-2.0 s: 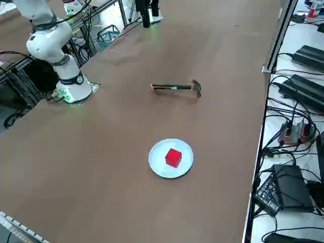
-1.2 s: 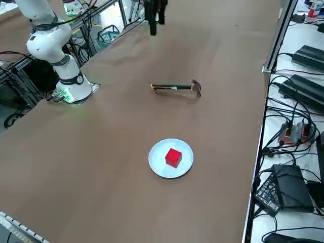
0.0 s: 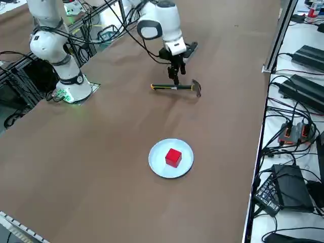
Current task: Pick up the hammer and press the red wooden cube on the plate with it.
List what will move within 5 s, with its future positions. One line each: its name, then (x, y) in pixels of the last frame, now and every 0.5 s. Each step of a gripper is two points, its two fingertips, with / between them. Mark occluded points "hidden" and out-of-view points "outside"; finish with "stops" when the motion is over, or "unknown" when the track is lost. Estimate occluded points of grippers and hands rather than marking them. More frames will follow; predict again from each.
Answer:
claw hammer with black and yellow handle: (178, 88) (178, 88) (178, 88) (179, 86) (180, 85) (161, 106) (142, 127) (142, 130) (147, 126) (150, 128) (149, 136)
gripper: (180, 85)/(188, 74) (181, 91)/(188, 81) (183, 93)/(188, 86) (186, 92)/(187, 89) (186, 91)/(188, 88) (168, 111)/(170, 108) (146, 140)/(149, 136) (149, 145)/(151, 141) (155, 140)/(158, 136) (156, 135)/(158, 131) (155, 145)/(157, 141)

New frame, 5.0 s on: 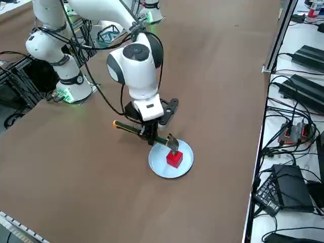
claw hammer with black and yellow handle: (149, 136) (149, 135) (149, 134) (161, 111) (172, 88) (179, 78) (182, 81) (185, 85) (185, 86) stops
gripper: (155, 145)/(157, 141) (157, 135)/(160, 130) (156, 143)/(158, 139) (162, 138)/(164, 134) (178, 96)/(179, 92) (192, 82)/(192, 79) (195, 87)/(196, 84) (192, 89)/(193, 87) (190, 92)/(192, 89) (190, 92)/(194, 85) (194, 78)/(198, 67)

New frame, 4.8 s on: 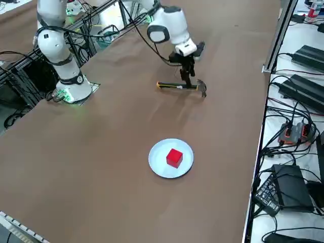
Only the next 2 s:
gripper: (193, 86)/(197, 76) (192, 69)/(195, 57) (185, 46)/(189, 34) (176, 34)/(181, 23) (164, 31)/(171, 20)

